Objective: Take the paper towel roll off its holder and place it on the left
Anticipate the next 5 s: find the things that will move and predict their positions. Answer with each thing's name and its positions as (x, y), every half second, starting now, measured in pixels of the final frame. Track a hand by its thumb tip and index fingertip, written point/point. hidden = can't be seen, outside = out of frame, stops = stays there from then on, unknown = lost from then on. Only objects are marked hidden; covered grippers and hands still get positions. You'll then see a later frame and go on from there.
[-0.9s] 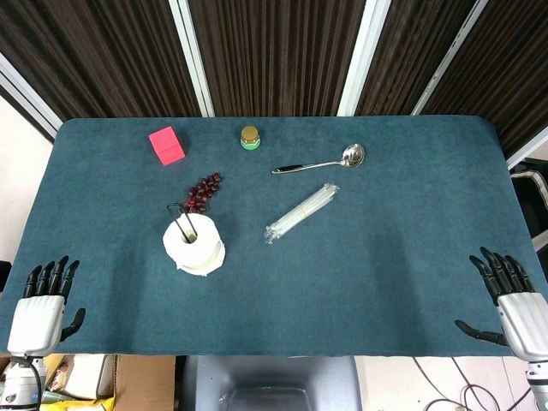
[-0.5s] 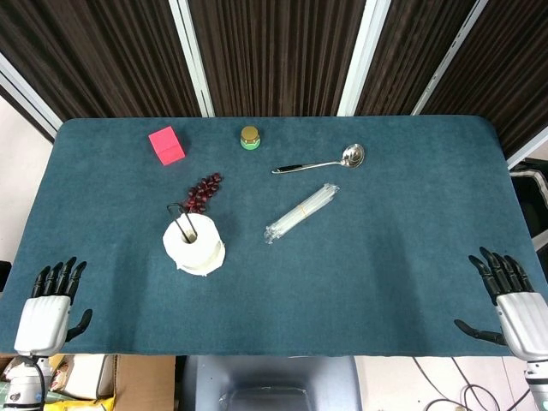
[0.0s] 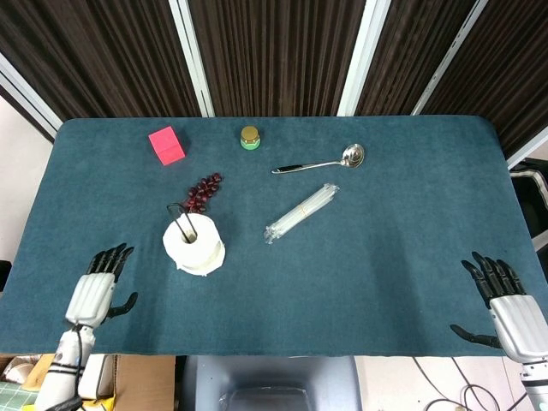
white paper towel roll: (194, 245) (194, 245) (213, 245) (218, 245) (219, 246) (218, 247) (211, 234) (191, 212) (169, 201) (124, 203) (109, 234)
black wire paper towel holder: (192, 241) (192, 241) (211, 241) stops
left robot hand: (135, 294)/(133, 248) (170, 280)/(164, 235) (204, 269)/(193, 223) (218, 270)/(205, 227) (221, 269)/(205, 229) (217, 267)/(204, 232) (207, 255)/(198, 221) (185, 237)/(181, 198) (160, 230)/(158, 184) (120, 230)/(113, 188) (108, 254)/(99, 219)

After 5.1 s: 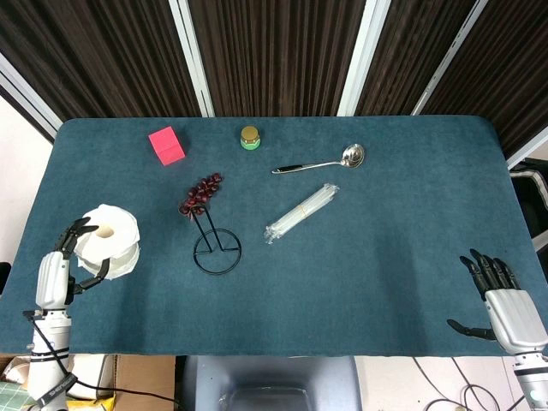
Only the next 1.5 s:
white paper towel roll: (107, 241) (111, 258) (105, 265) (102, 268)
left robot hand: (107, 260)/(98, 227) (114, 272)/(94, 236) (101, 279)/(83, 239) (86, 283)/(81, 237)

